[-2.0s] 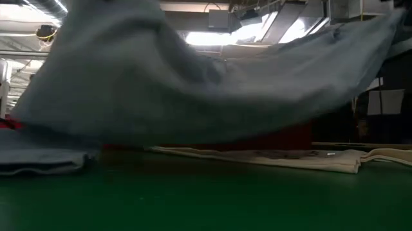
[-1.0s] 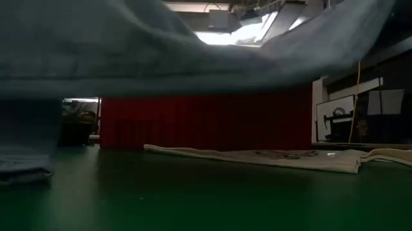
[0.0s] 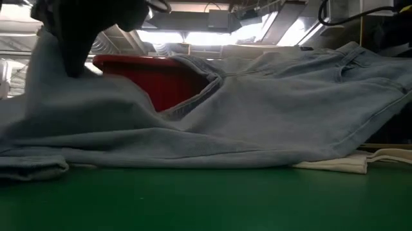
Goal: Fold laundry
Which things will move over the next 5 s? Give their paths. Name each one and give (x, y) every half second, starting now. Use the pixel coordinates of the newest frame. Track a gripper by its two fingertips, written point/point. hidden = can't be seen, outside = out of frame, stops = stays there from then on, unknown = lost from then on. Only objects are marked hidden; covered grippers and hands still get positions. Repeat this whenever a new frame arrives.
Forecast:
light blue jeans: (216, 117) (216, 117) (215, 117) (202, 119) (196, 119) (188, 119) (182, 119) stops
cream canvas tote bag: (286, 159) (286, 159) (286, 159) (286, 159) (283, 159) (270, 158) (263, 157) stops
left gripper: (73, 77)/(77, 74) (73, 79)/(77, 76) (70, 57)/(76, 53) (104, 47)/(113, 44) (128, 57)/(137, 56) (135, 63)/(144, 64) (146, 62)/(155, 63) (150, 46)/(158, 46) (155, 31)/(161, 29) (160, 39)/(168, 35) (169, 74)/(178, 68)
right gripper: outside outside outside outside outside outside outside outside outside (347, 103)/(357, 108) (352, 109)/(361, 119)

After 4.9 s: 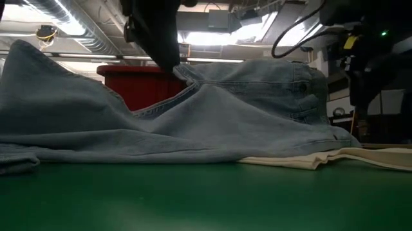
left gripper: (167, 74)/(176, 68) (173, 73)/(182, 66) (176, 73)/(186, 65) (177, 72)/(187, 64) (177, 72)/(187, 64) (178, 71)/(188, 64) (180, 68)/(190, 61) (182, 64)/(193, 58) (184, 62)/(195, 56) (185, 62)/(195, 57) (184, 64)/(193, 61)
right gripper: (353, 106)/(362, 116) (348, 121)/(357, 129) (343, 129)/(353, 134) (338, 131)/(347, 135) (339, 129)/(344, 131) (344, 113)/(348, 115) (334, 99)/(338, 102) (324, 85)/(328, 88) (315, 76)/(320, 79) (311, 82)/(317, 83) (311, 79)/(315, 81)

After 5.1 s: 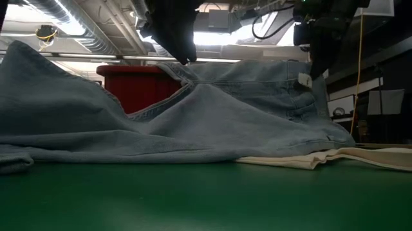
light blue jeans: (180, 119) (195, 116) (210, 113) (225, 110) (232, 116) (232, 121) stops
left gripper: (183, 65)/(193, 62) (179, 67)/(188, 65) (175, 70)/(182, 68) (171, 73)/(177, 71) (175, 66)/(181, 62) (180, 56)/(187, 49) (179, 47)/(186, 38) (179, 46)/(186, 35) (180, 45)/(187, 34) stops
right gripper: (311, 78)/(314, 80) (332, 60)/(336, 62) (353, 42)/(358, 44) (375, 24)/(380, 26) (390, 61)/(400, 72) (390, 90)/(408, 118) (393, 93)/(408, 127) (387, 91)/(408, 126) (386, 103)/(407, 127) (386, 117)/(406, 128) (387, 130)/(406, 140)

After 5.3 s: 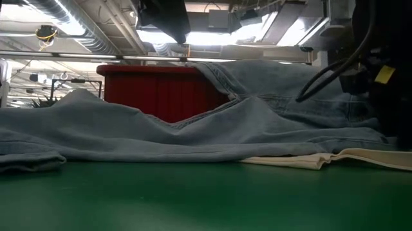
light blue jeans: (232, 123) (233, 123) (247, 117) (256, 117) (259, 120) (259, 123) (259, 126) (255, 129) (253, 130) stops
left gripper: (182, 44)/(189, 33) (181, 43)/(188, 32) (175, 35)/(181, 22) (157, 20)/(163, 10) outside outside outside outside outside outside outside
right gripper: (388, 137)/(406, 148) (397, 142)/(403, 147) outside outside outside outside outside outside outside outside outside

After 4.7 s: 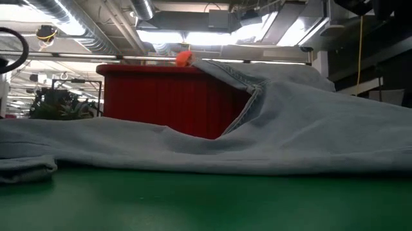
light blue jeans: (252, 130) (252, 131) (252, 132) (249, 130) (246, 129) (241, 127) (231, 124) (234, 124) (240, 126) (247, 127) (247, 129)
left gripper: outside outside outside outside outside outside (59, 42)/(64, 37) (103, 56)/(107, 50) (157, 72)/(161, 66) (211, 89)/(215, 82) (195, 74)/(199, 62)

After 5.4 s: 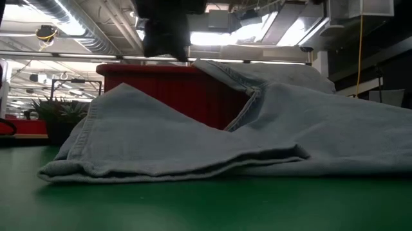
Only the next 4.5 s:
light blue jeans: (248, 130) (248, 130) (248, 130) (248, 130) (248, 130) (247, 130) (239, 120) (236, 116) (234, 125) (234, 127)
left gripper: (183, 62)/(187, 46) (142, 46)/(147, 37) (143, 46)/(148, 40) (145, 47)/(151, 41) (145, 47)/(151, 41) (146, 47)/(151, 41) outside outside outside (18, 96)/(32, 94)
right gripper: outside (281, 105)/(316, 101) (257, 155)/(279, 162) (250, 151)/(268, 168) (251, 150)/(272, 168) (254, 146)/(269, 167) (241, 120)/(247, 132) (240, 105)/(246, 111) (246, 121)/(251, 125) (246, 124)/(252, 129)

